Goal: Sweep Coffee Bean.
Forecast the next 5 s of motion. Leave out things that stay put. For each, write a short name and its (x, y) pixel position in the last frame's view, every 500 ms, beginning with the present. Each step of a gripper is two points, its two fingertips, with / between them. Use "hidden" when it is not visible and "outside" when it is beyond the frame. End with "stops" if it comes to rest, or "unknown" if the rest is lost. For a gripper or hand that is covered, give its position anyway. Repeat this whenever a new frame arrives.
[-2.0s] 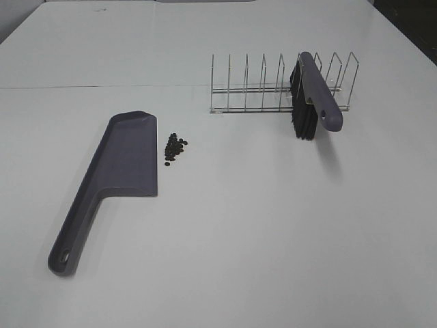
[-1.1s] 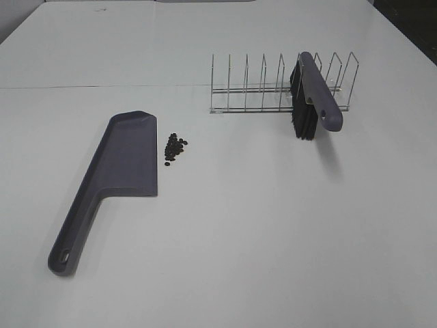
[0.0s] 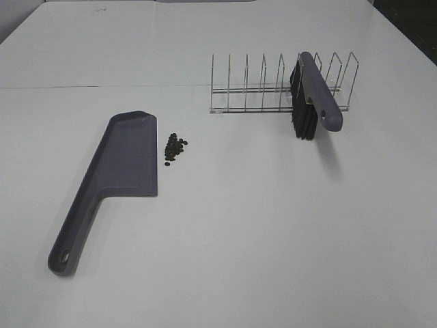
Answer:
left gripper: outside outside outside outside outside outside outside outside (14, 152)/(71, 149) (30, 188)/(89, 186) (50, 219)/(107, 220)

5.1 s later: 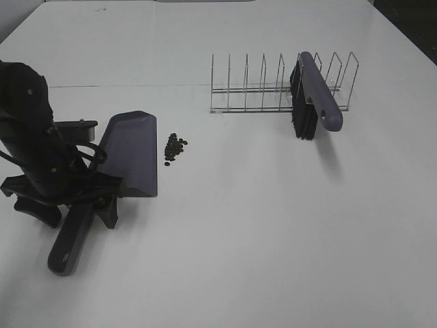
gray dustpan: (115, 176) (118, 177) (119, 175) (117, 171) (116, 167) stops
gray brush with black bristles: (313, 96) (313, 96) (313, 96) (313, 96) (313, 96) (313, 96) (313, 96) (313, 96) (313, 96) (315, 96) (330, 59)
left gripper: (55, 227)/(111, 228) (65, 227)/(98, 229) (67, 222)/(93, 225) (65, 216)/(91, 219) (62, 209)/(89, 213) stops
right gripper: outside outside outside outside outside outside outside (300, 53)/(336, 48) (294, 79)/(325, 75) (301, 90)/(324, 87) outside

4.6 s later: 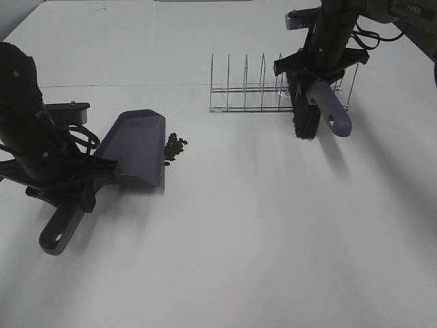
gray dustpan: (116, 167) (116, 166) (115, 165) (117, 168) (123, 171) (131, 170) (138, 169) stops
gray brush with black bristles: (315, 96) (334, 50) (346, 11) (327, 48) (294, 110) (244, 140) (199, 155) (201, 118) (238, 105) (227, 141) (204, 134)
dark coffee beans: (174, 148) (174, 148) (174, 148) (174, 148) (175, 148) (180, 151) (177, 154) (164, 157) (165, 157) (161, 160) (156, 164)
left gripper: (62, 209)/(89, 213) (62, 208)/(89, 212) (62, 208)/(89, 211) (67, 215)/(94, 217) (76, 221)/(102, 222) (85, 219)/(111, 221) (92, 218)/(118, 219) stops
right gripper: (303, 92)/(324, 89) outside outside outside (272, 109)/(298, 103) (225, 137)/(249, 131) (180, 150)/(203, 143) (176, 111)/(201, 103) (212, 101)/(236, 91) (207, 133)/(230, 126) (185, 122)/(209, 115)

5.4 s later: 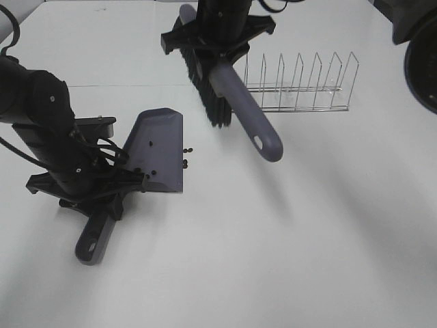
gray dustpan: (139, 169) (134, 172) (121, 172) (125, 174) (129, 176) (132, 178) stops
gray brush with black bristles: (225, 85) (253, 58) (267, 120) (239, 132) (211, 145) (187, 152) (232, 114) (294, 95) (359, 74) (349, 103) (339, 127)
dark coffee beans: (157, 165) (154, 165) (144, 165) (142, 168) (139, 171) (137, 174) stops
left gripper: (92, 218)/(118, 220) (87, 221)/(113, 223) (73, 223)/(99, 225) (77, 225)/(103, 227) (80, 226)/(106, 229) (83, 228)/(110, 231) stops
right gripper: (202, 77)/(227, 69) (224, 48)/(250, 38) (240, 113)/(265, 103) (215, 123)/(240, 115) (189, 134)/(215, 127) (166, 140)/(193, 134) (207, 105)/(233, 97) (267, 88)/(292, 79) (333, 64)/(360, 56) (325, 95)/(350, 87) (317, 120)/(340, 113)

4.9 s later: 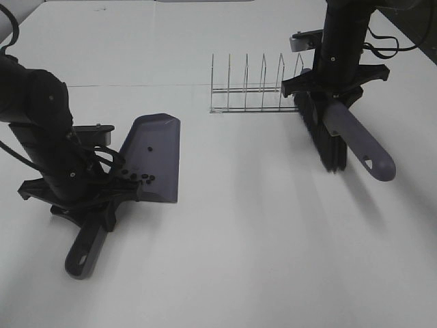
gray dustpan: (132, 178) (132, 178) (132, 178) (139, 177) (149, 174) (158, 172) stops
gray brush with black bristles: (339, 128) (333, 118) (327, 107) (323, 102) (319, 102) stops
dark coffee beans: (137, 174) (137, 174) (137, 174) (143, 173) (152, 171) (159, 170) (158, 172) stops
left gripper: (83, 228)/(110, 231) (83, 228)/(110, 231) (83, 228)/(110, 231) (90, 227)/(117, 230) (102, 225)/(128, 227) (111, 224)/(137, 225) outside outside outside outside outside
right gripper: (318, 122)/(341, 114) (314, 110)/(336, 104) (311, 99)/(332, 94) (305, 81)/(334, 77) (299, 58)/(339, 56) (302, 47)/(350, 46) (345, 84)/(385, 83) (388, 121)/(421, 120) outside outside outside

